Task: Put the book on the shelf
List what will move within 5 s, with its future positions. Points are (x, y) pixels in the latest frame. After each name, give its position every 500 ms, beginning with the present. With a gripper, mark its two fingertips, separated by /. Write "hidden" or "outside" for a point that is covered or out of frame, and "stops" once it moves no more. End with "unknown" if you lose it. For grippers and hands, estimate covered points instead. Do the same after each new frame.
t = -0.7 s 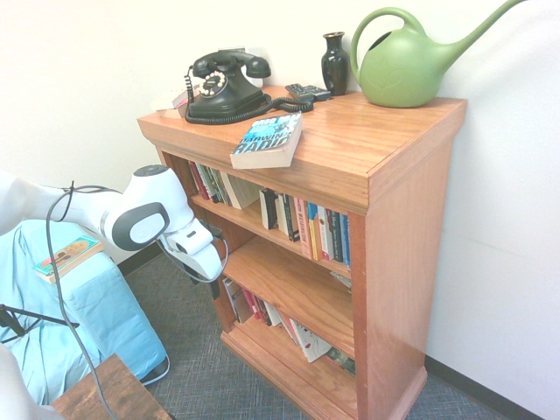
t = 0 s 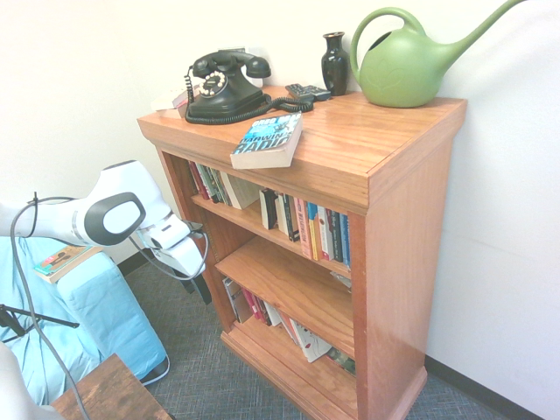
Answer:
blue paperback book: (269, 141) (269, 141) (269, 141) (269, 141) (269, 141) (269, 141) (269, 141) (270, 140) (270, 140) (265, 139) (228, 155)
gripper: (208, 298)/(192, 289) (208, 287)/(200, 292) (244, 211)/(241, 243) (252, 148)/(250, 189) (263, 144)/(260, 185) (281, 136)/(276, 178) (286, 131)/(280, 173) (289, 133)/(283, 175) (288, 142)/(284, 173) (282, 150)/(281, 159) (247, 148)/(246, 157)

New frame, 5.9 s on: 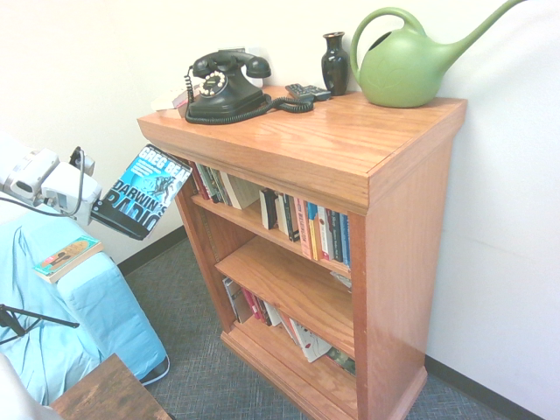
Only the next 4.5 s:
blue paperback book: (146, 191) (167, 205) (197, 212) (211, 209) (220, 204) (230, 202) (233, 195) (237, 193) (239, 192) (242, 190)
gripper: (145, 235)/(143, 236) (170, 244)/(166, 244) (199, 251)/(195, 251) (212, 241)/(208, 241) (220, 231)/(216, 231) (232, 231)/(228, 231) (237, 220)/(233, 220) (239, 216)/(235, 216) (241, 211)/(237, 211) (241, 212)/(237, 212)

